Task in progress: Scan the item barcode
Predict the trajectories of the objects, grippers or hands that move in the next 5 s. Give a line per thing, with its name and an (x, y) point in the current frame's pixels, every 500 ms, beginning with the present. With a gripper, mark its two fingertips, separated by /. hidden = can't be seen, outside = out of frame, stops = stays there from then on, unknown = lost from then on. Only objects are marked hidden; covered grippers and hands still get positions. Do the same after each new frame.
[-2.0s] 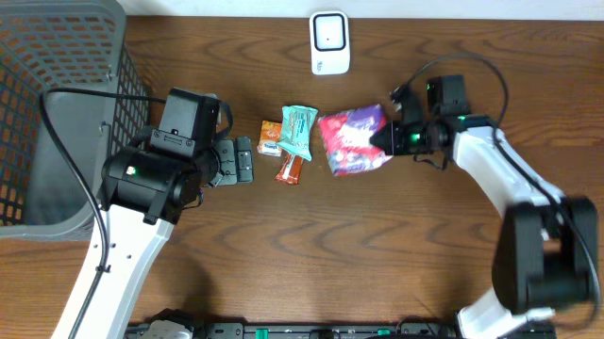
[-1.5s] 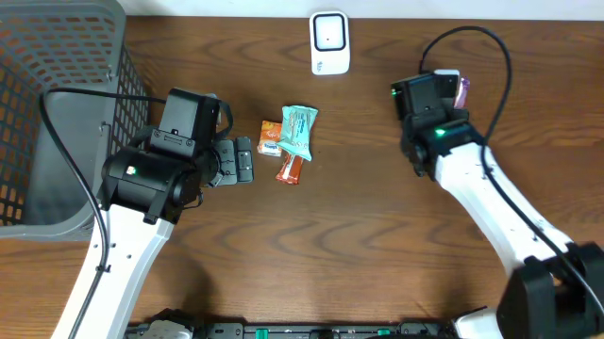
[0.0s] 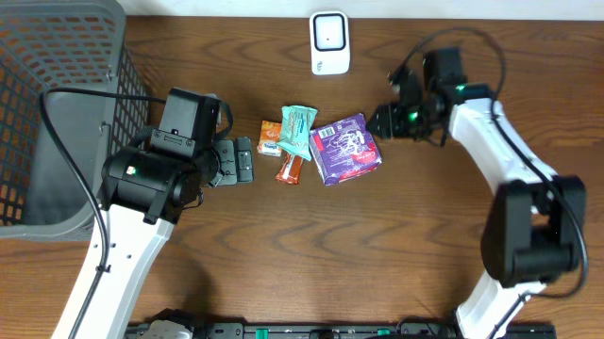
purple and red pouch: (344, 149) (340, 150) (412, 109) (396, 123) (364, 135) (360, 131) (339, 100) (330, 31) (375, 26) (555, 94) (562, 127)
robot's right gripper: (367, 130)/(384, 130) (358, 148)/(359, 148) (431, 102)/(432, 102) (387, 125)/(399, 123) (365, 94)/(398, 94) (373, 139)/(394, 143) (353, 102)/(353, 102) (343, 46)/(344, 46) (386, 43)/(386, 44) (569, 103)/(573, 118) (560, 79)/(568, 108)

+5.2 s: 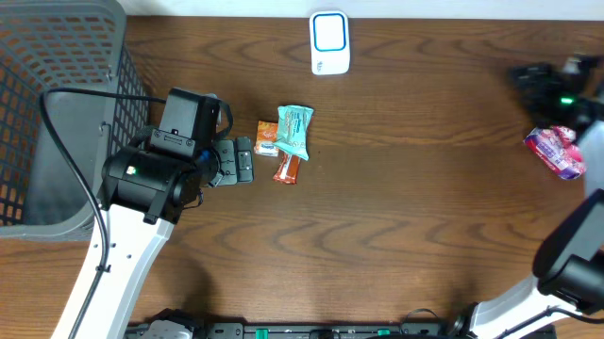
teal wipes packet: (293, 131) (293, 131) (293, 131) (293, 130) (296, 129) (300, 126) (297, 118) (296, 108) (303, 95) (310, 81) (320, 63)
red-orange snack bar: (293, 150) (293, 150) (293, 150) (296, 146) (301, 145) stops
robot's right gripper: (507, 69)/(520, 93) (380, 96)/(402, 102) (298, 119)/(316, 122) (299, 129)/(299, 129) (327, 109)/(327, 109) (312, 108)/(334, 108) (301, 124)/(302, 124) (302, 96)/(303, 96) (317, 94)/(317, 95) (314, 78)/(314, 78) (341, 34)/(341, 34)

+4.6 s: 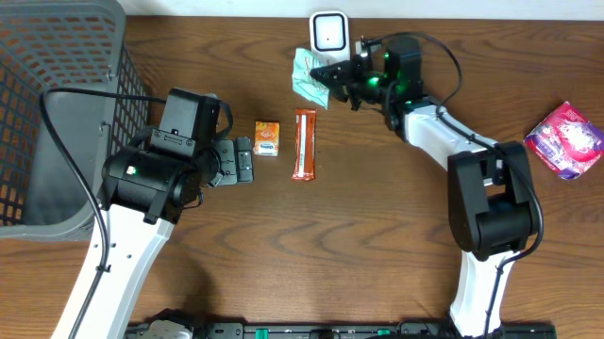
teal wipes packet: (311, 78) (322, 59) (332, 39) (338, 27) (336, 25) (330, 22) (326, 14) (329, 11) (338, 19) (466, 41) (536, 111)
robot's right gripper: (313, 72)/(313, 73) (345, 31)/(346, 32) (343, 13)/(343, 13) (341, 24)/(341, 24) (340, 16)/(341, 16) (336, 21)/(336, 21) (331, 8)/(332, 9) (343, 8)/(344, 8) (348, 13)/(348, 14) (488, 40)/(488, 41) (555, 79)/(585, 110)

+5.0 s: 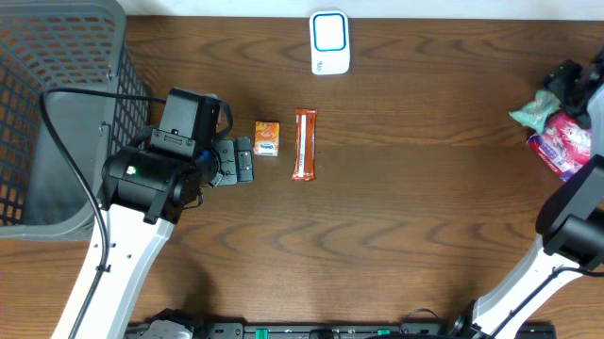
red-orange snack bar: (305, 144) (305, 144) (305, 144) (305, 144) (307, 144) (313, 145) (319, 145) (375, 148) (381, 152) stops
robot's right gripper: (555, 79)/(585, 110) (505, 70)/(536, 96) (378, 90)/(412, 105) (295, 118)/(334, 122) (293, 133)/(322, 135) (303, 136)/(314, 136) (323, 140)/(323, 140) (380, 134)/(380, 134) (364, 153)/(388, 147) (360, 144)/(386, 139) (381, 128)/(411, 133)

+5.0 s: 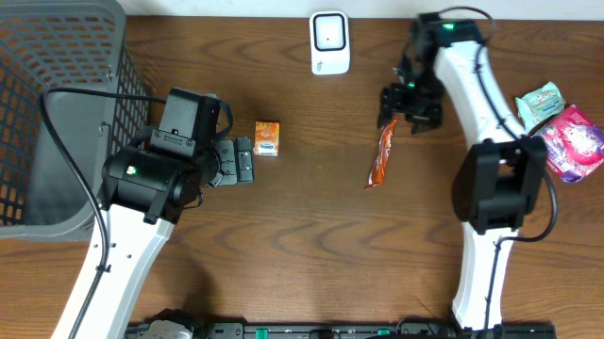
red-orange snack bar: (382, 153) (382, 153) (360, 150) (343, 149) (352, 151) (354, 153) (354, 150) (354, 148) (356, 148) (366, 158) (374, 166)
robot's right gripper: (381, 128)/(411, 133) (365, 146)/(385, 155) (337, 142)/(346, 147) (331, 147)/(354, 150) (357, 147)/(373, 147) (335, 132)/(360, 127) (337, 137)/(358, 131) (356, 137)/(356, 137) (350, 130)/(350, 130) (386, 149)/(391, 154) (375, 149)/(407, 156)

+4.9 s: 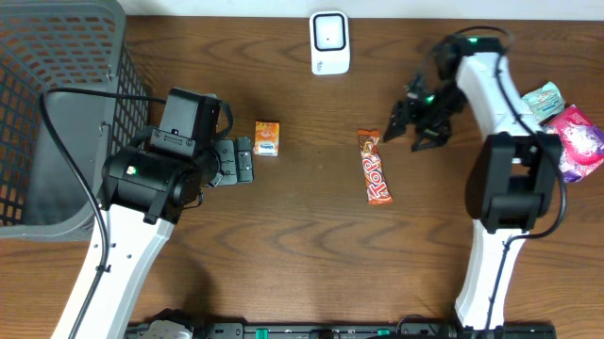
red-orange snack bar: (374, 167) (373, 163) (355, 93) (333, 34) (361, 26) (482, 70) (570, 94) (585, 93) stops
small orange tissue pack: (267, 138) (267, 138) (267, 138) (267, 138) (267, 138) (267, 138) (267, 138) (267, 138) (267, 138) (264, 140) (254, 140)
robot's right gripper: (384, 142)/(410, 150) (371, 174)/(383, 175) (349, 123)/(349, 123) (327, 30)/(327, 30) (344, 15)/(344, 15) (500, 63)/(502, 65) (527, 72)/(554, 105) (385, 73)/(416, 91) (271, 109)/(297, 116) (260, 126)/(282, 134) (258, 140)/(258, 140)

